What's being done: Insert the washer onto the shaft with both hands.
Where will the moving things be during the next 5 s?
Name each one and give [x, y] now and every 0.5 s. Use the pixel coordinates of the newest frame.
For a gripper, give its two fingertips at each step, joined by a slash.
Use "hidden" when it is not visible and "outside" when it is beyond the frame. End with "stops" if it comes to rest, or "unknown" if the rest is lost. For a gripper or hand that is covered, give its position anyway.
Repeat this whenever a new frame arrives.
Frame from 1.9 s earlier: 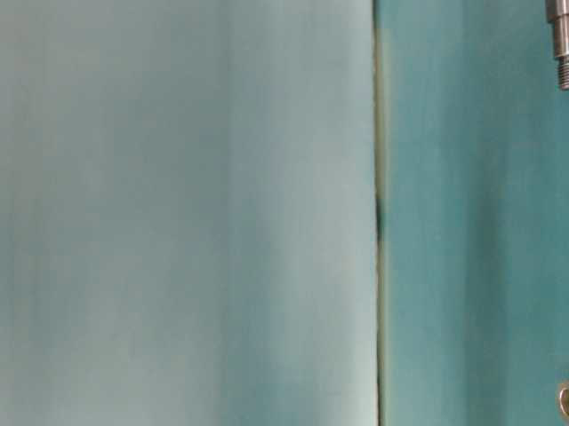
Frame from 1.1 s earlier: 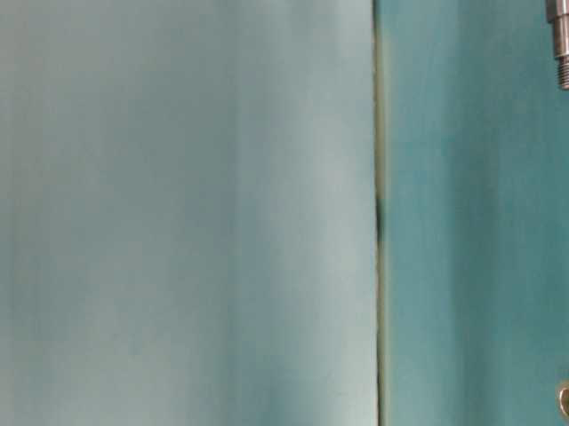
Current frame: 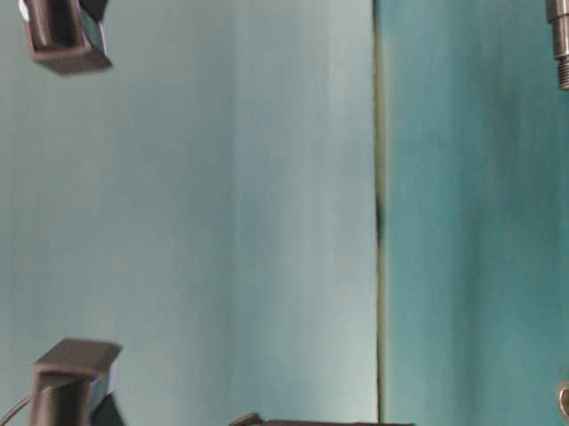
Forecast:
left gripper: outside [447, 423]/[450, 424] [454, 424]/[459, 424] [465, 416]/[470, 424] [496, 411]/[503, 424] [520, 401]/[533, 418] [544, 391]/[563, 413] [553, 386]/[567, 409] [555, 387]/[567, 410] stops
right gripper: outside [476, 5]/[479, 0] [471, 29]/[487, 14] [483, 25]/[507, 0] [497, 25]/[528, 0] [510, 26]/[542, 0] [523, 26]/[557, 0] [528, 28]/[563, 0] [540, 29]/[567, 0] stops

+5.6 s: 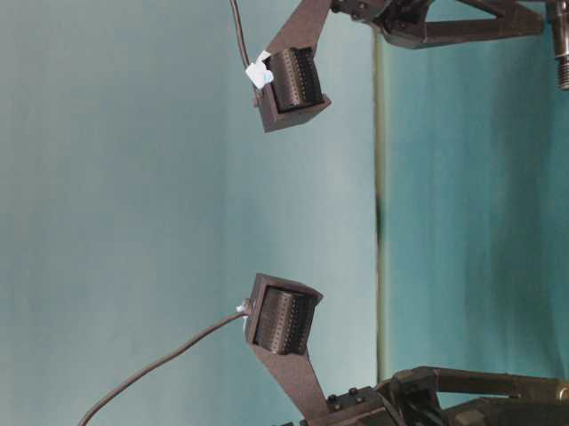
threaded metal shaft: [563, 43] [563, 43] [563, 43] [563, 43] [563, 43] [555, 47] [523, 68] [505, 84] [477, 91] [459, 96] [451, 102]
silver ring washer: [566, 401] [567, 401] [567, 401] [567, 401] [567, 402] [559, 395] [515, 357] [472, 321] [443, 296] [415, 273] [407, 256]
left gripper: [558, 389]/[567, 412] [561, 390]/[567, 408] [564, 391]/[567, 405] [565, 391]/[567, 404] [565, 392]/[567, 405] [552, 386]/[561, 399] [503, 350]/[528, 362] [458, 317]/[483, 324] [431, 294]/[452, 297] [405, 271]/[423, 272] [397, 255]/[414, 252]
right gripper: [543, 25]/[567, 0] [549, 20]/[567, 1] [555, 15]/[567, 2] [557, 13]/[567, 3] [557, 13]/[567, 3] [553, 18]/[564, 7] [533, 36]/[548, 28] [519, 52]/[535, 45] [496, 60]/[511, 55] [478, 66]/[494, 64] [472, 72]/[488, 70]

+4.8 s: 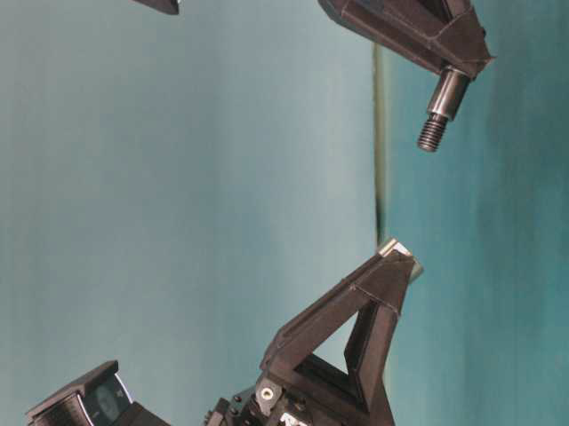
threaded metal shaft: [448, 99] [453, 113] [455, 139] [446, 145] [436, 160] [439, 165] [444, 163] [447, 162] [452, 163] [458, 164] [462, 165]
silver ring washer: [400, 260] [408, 248] [403, 235] [405, 215] [414, 203] [426, 188] [438, 173] [450, 159] [458, 153] [464, 152] [468, 151]
left gripper: [390, 258]/[406, 257] [398, 248]/[415, 244] [391, 235]/[410, 230] [393, 215]/[412, 209] [402, 203]/[422, 196] [413, 188]/[434, 181] [425, 173]/[446, 166] [437, 159]/[459, 152] [446, 153]/[468, 146] [452, 152]/[474, 145] [450, 136]/[469, 133]
right gripper: [469, 70]/[484, 68] [475, 83]/[492, 81] [479, 109]/[496, 108] [470, 116]/[486, 116] [460, 132]/[476, 133] [463, 137]/[480, 138] [468, 135]/[485, 136] [471, 134]/[488, 135] [474, 133]/[492, 134] [478, 132]/[496, 132] [480, 131]/[498, 130]

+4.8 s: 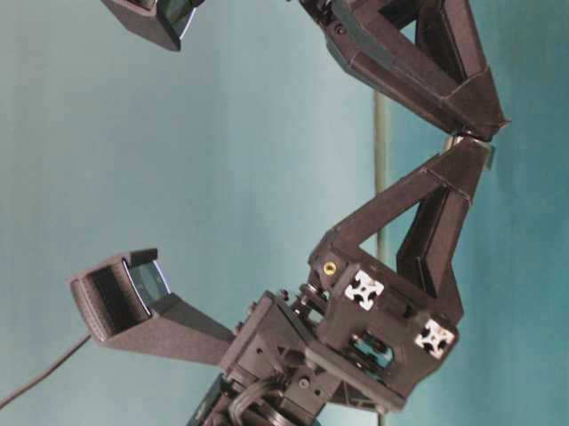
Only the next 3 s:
left gripper: [455, 151]/[478, 144] [441, 115]/[454, 117] [390, 176]/[404, 181] [378, 290]/[402, 306] [372, 330]/[398, 354] [372, 335]/[398, 360] [373, 335]/[398, 360]

